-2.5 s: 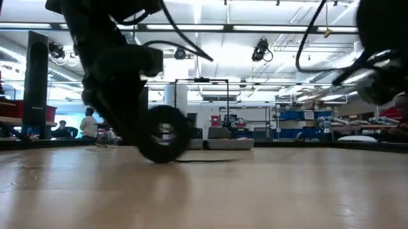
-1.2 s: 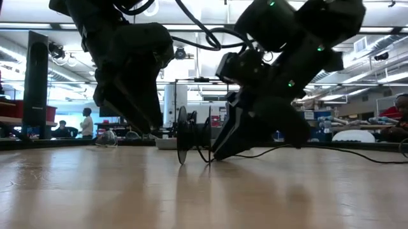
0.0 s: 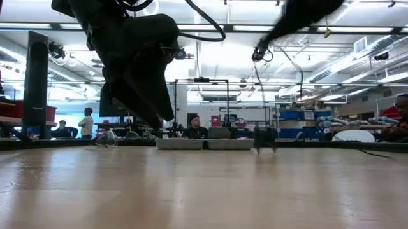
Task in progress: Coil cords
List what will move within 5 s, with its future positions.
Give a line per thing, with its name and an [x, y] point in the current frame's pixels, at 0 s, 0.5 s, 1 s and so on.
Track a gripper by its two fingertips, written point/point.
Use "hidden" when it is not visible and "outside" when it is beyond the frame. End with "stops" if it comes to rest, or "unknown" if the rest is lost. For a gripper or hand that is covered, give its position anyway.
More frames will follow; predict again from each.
black cord spool: [265, 139] [254, 138] [243, 137] [235, 136] [227, 136] [220, 136] [222, 137] [204, 115] [171, 123] [156, 133] [168, 138]
thin black cord: [301, 95] [295, 107] [289, 119] [287, 130] [288, 140] [289, 149] [289, 151] [282, 159] [271, 158] [265, 156] [264, 157]
robot's left gripper: [158, 127]/[170, 119] [162, 125]/[174, 116] [173, 119]/[187, 106] [177, 116]/[191, 103] [177, 117]/[192, 108] [191, 121]/[208, 111] [199, 131]/[216, 125] [210, 103]/[210, 103] [160, 103]/[160, 103] [157, 115]/[160, 118] [186, 108]/[192, 112]
robot's right gripper: [265, 49]/[265, 49] [243, 13]/[243, 13] [271, 111]/[270, 111] [218, 160]/[218, 157] [232, 130]/[232, 130] [273, 126]/[273, 126] [282, 126]/[282, 126] [282, 125]/[282, 125] [281, 124]/[281, 124] stops

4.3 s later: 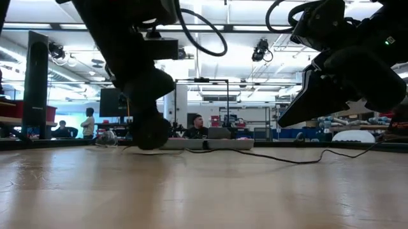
black cord spool: [150, 132] [164, 135] [174, 143] stops
robot's left gripper: [154, 115]/[155, 116] [160, 115]/[166, 120] [187, 106]/[194, 109] [155, 71]/[161, 71] [153, 59]/[151, 49] [150, 86]/[138, 71] [129, 74]/[122, 65] [116, 74]/[109, 66] [103, 54]/[93, 45] stops
robot's right gripper: [280, 124]/[280, 123] [280, 123]/[280, 123] [280, 123]/[280, 123] [280, 124]/[280, 123] [304, 145]/[303, 144] [328, 115]/[327, 115] [317, 81]/[317, 82] [305, 77]/[305, 77] [308, 77]/[308, 77] [310, 77]/[309, 78] [307, 74]/[307, 74]

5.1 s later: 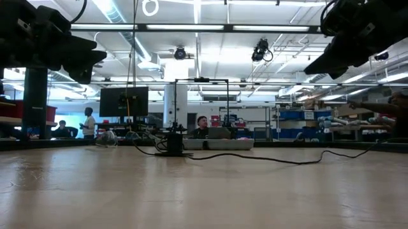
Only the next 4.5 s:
robot's right gripper: [305, 72]/[305, 72] [318, 83]/[318, 83] [326, 56]/[326, 57] [326, 68]/[326, 68] [327, 94]/[327, 94] stops

